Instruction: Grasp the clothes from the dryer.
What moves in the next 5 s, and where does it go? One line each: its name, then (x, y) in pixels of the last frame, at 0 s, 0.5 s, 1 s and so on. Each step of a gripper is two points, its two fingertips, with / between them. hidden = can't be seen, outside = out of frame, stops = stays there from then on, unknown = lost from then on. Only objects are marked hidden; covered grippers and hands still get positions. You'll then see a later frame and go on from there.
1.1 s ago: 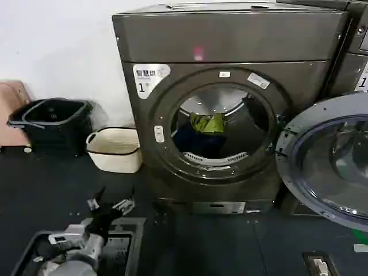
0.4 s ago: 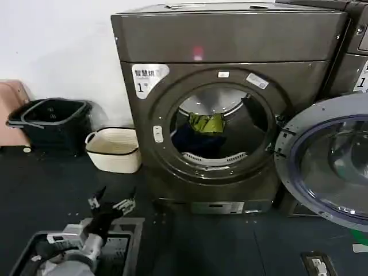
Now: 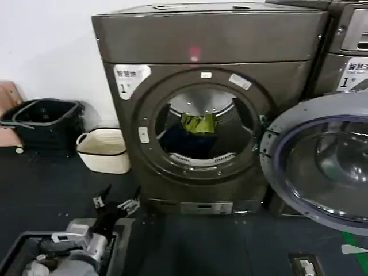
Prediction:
dark blue garment: (187, 143) (182, 143) (174, 144) (167, 144) (160, 145) (154, 145) (155, 147) (153, 152) (151, 158) stops
robot's left gripper: (118, 180)/(140, 181) (120, 180)/(142, 182) (121, 182)/(143, 183) (120, 180)/(143, 182) (122, 178)/(145, 180) (123, 176)/(146, 178) (124, 176)/(146, 178) (123, 176)/(146, 178) (121, 167)/(144, 169) (135, 145)/(155, 147) (144, 125)/(161, 128)

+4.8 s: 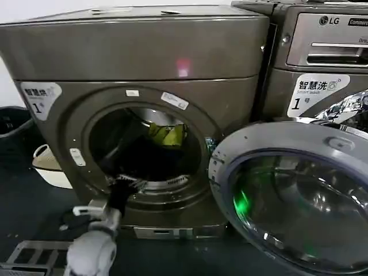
dark blue garment: (151, 160) (151, 160) (151, 160) (151, 160) (151, 160) (151, 160) (152, 160) (152, 161) (153, 161) (158, 160) (160, 151)
robot's left gripper: (142, 131)/(159, 134) (155, 125)/(169, 132) (169, 140)/(176, 153) (156, 152)/(156, 166) (154, 153)/(154, 167) (153, 158)/(154, 172) (154, 168)/(154, 169) (157, 167)/(157, 167) (164, 149)/(164, 149) (168, 127)/(168, 127) (152, 111)/(152, 111)

